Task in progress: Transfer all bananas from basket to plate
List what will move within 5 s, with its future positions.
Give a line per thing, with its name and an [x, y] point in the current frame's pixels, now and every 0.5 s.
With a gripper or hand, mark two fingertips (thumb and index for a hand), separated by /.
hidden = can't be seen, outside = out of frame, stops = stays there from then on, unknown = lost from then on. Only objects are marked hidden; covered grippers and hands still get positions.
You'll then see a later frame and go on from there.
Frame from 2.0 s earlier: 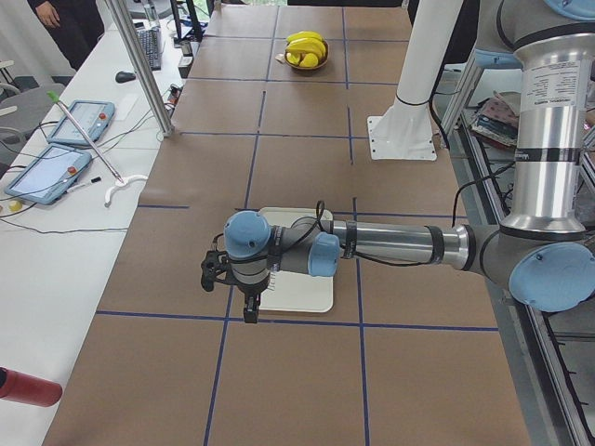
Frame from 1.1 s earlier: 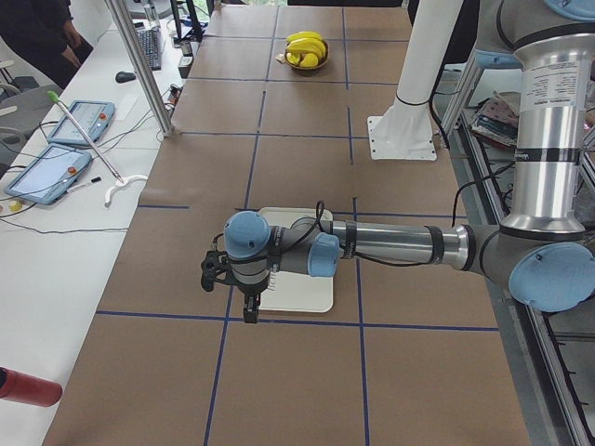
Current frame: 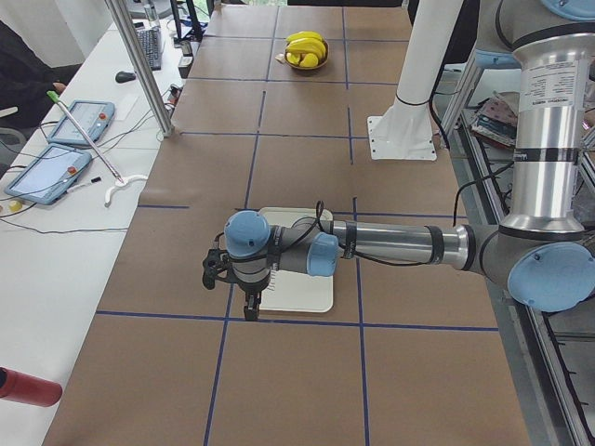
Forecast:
person's left hand: [61, 85]/[65, 89] [57, 85]/[61, 89] [52, 85]/[57, 89] stops
robot's right gripper: outside outside outside outside [312, 12]/[309, 5] [316, 27]/[313, 20] [316, 34]/[313, 27] [315, 38]/[312, 31] [316, 39]/[313, 33] stops

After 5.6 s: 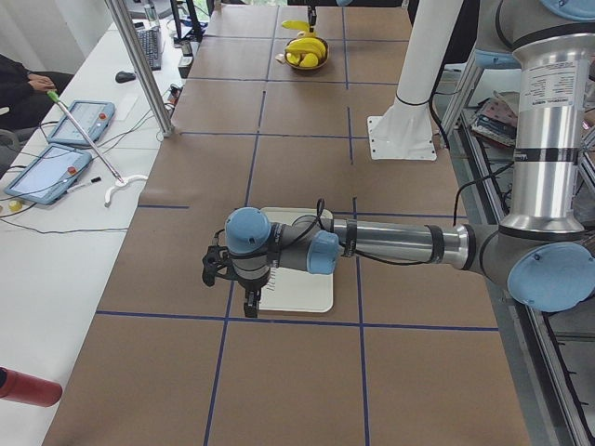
bright yellow banana: [298, 26] [296, 17] [294, 8] [287, 16] [278, 30] [279, 45] [294, 57] [306, 59] [310, 61] stops
person's left hand: [48, 85]/[54, 89] [48, 85]/[54, 89] [48, 85]/[54, 89] [52, 83]/[58, 88] [57, 81]/[64, 86] [74, 65]/[82, 70] [101, 41]/[110, 47] [117, 48]/[125, 54] stops
person's right hand: [45, 79]/[52, 84] [45, 79]/[52, 84] [45, 79]/[52, 84] [49, 78]/[56, 83] [55, 77]/[62, 82] [72, 61]/[80, 66] [100, 38]/[108, 43] [116, 45]/[123, 51] stops
robot's left gripper: [254, 310]/[259, 277] [254, 307]/[258, 274] [255, 304]/[259, 271] [252, 290]/[257, 257] [238, 238]/[242, 208] [247, 175]/[250, 148] [261, 121]/[255, 95] [281, 89]/[273, 64] [300, 73]/[291, 48] [301, 69]/[292, 44] [305, 69]/[296, 45]
robot's right gripper: [312, 33]/[311, 30] [311, 21]/[310, 19] [303, 4]/[302, 3] [287, 20]/[285, 19] [287, 38]/[286, 37] [295, 56]/[295, 56] [310, 65]/[308, 67] [321, 64]/[319, 68] [324, 64]/[321, 68] [326, 65]/[324, 69] [329, 67]/[327, 70]

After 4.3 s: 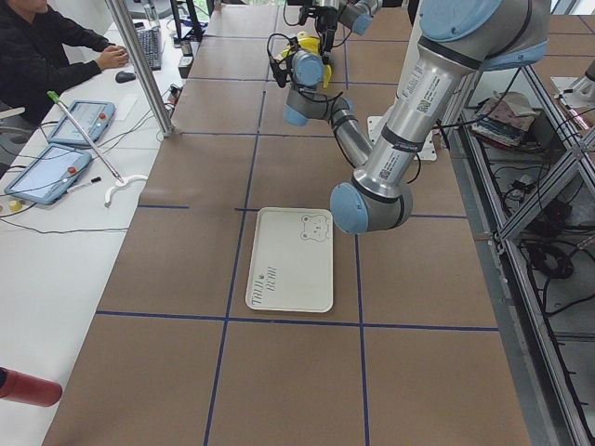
bright yellow banana: [311, 61] [313, 62] [315, 63] [315, 65] [311, 70] [307, 75] [301, 104] [293, 152] [285, 195] [279, 236] [278, 261]
robot's left gripper: [301, 69]/[293, 45] [303, 69]/[294, 44] [305, 69]/[296, 45] [304, 62]/[299, 50] [303, 63]/[300, 54] [300, 70]/[297, 61] [277, 97]/[275, 88] [275, 149]/[274, 140] [271, 203]/[269, 195] [263, 245]/[260, 238] [266, 270]/[262, 263]
robot's right gripper: [325, 65]/[322, 69] [329, 67]/[326, 70] [329, 66]/[327, 70] [329, 66]/[327, 70] [329, 60]/[326, 69] [326, 54]/[322, 64] [307, 42]/[306, 51] [292, 40]/[290, 44] [290, 42]/[290, 45] stops

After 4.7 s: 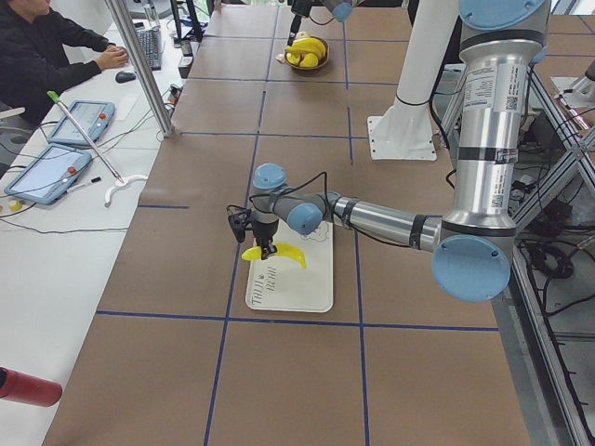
bright yellow banana: [276, 254] [279, 267] [282, 280] stops
robot's left gripper: [264, 259]/[260, 251] [268, 277]/[264, 269] [271, 286]/[267, 278] [270, 286]/[261, 266] [255, 273]/[246, 250] [254, 263]/[247, 238] [261, 243]/[256, 218] [261, 231]/[255, 206] stops
robot's right gripper: [290, 45]/[289, 47] [290, 46]/[289, 48] [290, 46]/[289, 48] [290, 46]/[289, 48] [286, 39]/[287, 39] [289, 40]/[291, 35] [302, 36]/[302, 29] [307, 40]/[306, 32] [310, 42]/[309, 34] [313, 43]/[312, 36] [313, 45]/[313, 38]

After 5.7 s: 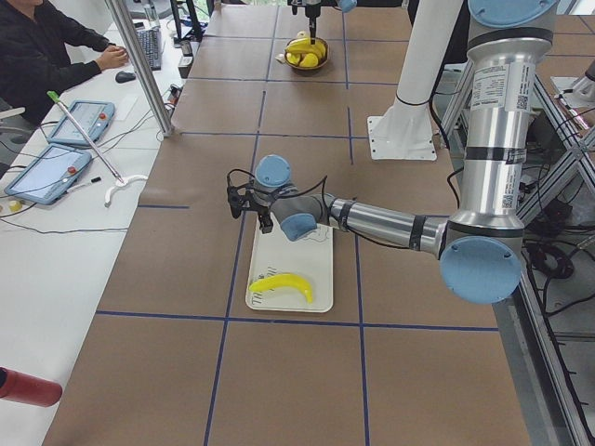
darker yellow banana: [306, 46] [305, 39] [303, 32] [301, 27] [292, 34] [296, 47] [304, 62] [310, 69] [315, 76] stops
robot's left gripper: [262, 228]/[256, 202] [262, 228]/[256, 202] [262, 227]/[256, 202] [262, 226]/[256, 200] [258, 216]/[253, 191] [252, 179]/[250, 153] [263, 143]/[258, 117] [276, 111]/[270, 85] [297, 92]/[291, 66] [305, 87]/[299, 62] [309, 86]/[303, 62]
robot's right gripper: [313, 45]/[313, 41] [315, 43]/[314, 40] [314, 33]/[314, 30] [304, 24]/[304, 22] [294, 27]/[293, 27] [299, 41]/[298, 42] [311, 57]/[310, 59] [320, 65]/[318, 68] [321, 72]/[320, 75] stops

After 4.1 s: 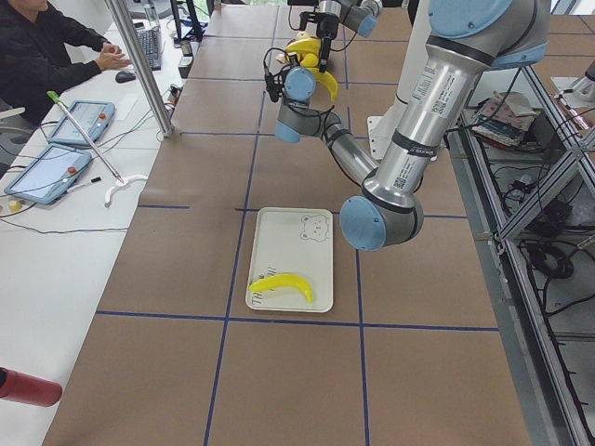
darker yellow banana: [317, 78] [317, 78] [317, 78] [319, 77] [321, 76] [313, 115] [305, 153] [298, 190] [292, 223] [286, 255] [283, 264]
robot's left gripper: [300, 90]/[294, 64] [307, 86]/[300, 61] [309, 86]/[303, 63] [308, 81]/[305, 68] [308, 80]/[305, 68] [297, 91]/[294, 79] [279, 141]/[276, 130] [284, 199]/[281, 188] [275, 244]/[273, 232] [274, 262]/[272, 250] [275, 268]/[272, 247]
robot's right gripper: [322, 73]/[320, 76] [322, 74]/[321, 76] [322, 73]/[321, 76] [322, 73]/[321, 76] [324, 67]/[321, 74] [322, 62]/[319, 70] [312, 58]/[310, 65] [307, 60]/[306, 65] stops

